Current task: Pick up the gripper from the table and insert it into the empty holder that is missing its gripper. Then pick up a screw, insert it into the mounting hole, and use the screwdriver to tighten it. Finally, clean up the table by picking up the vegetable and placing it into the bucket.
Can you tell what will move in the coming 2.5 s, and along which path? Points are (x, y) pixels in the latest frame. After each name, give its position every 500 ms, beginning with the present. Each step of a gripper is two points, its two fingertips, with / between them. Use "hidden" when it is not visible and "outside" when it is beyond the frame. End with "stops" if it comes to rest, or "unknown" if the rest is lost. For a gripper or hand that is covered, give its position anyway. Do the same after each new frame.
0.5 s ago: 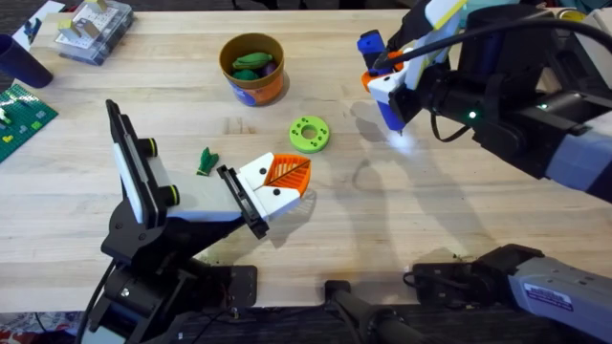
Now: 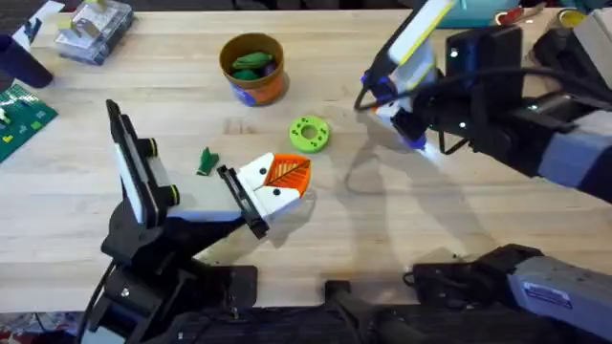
blue electric screwdriver: (394, 113) (392, 127) hidden hidden hidden (393, 120)
right gripper: (374, 108)/(392, 93) (375, 132)/(386, 111) (368, 137)/(377, 86) (371, 138)/(391, 86) (375, 139)/(405, 86) (378, 140)/(419, 86)

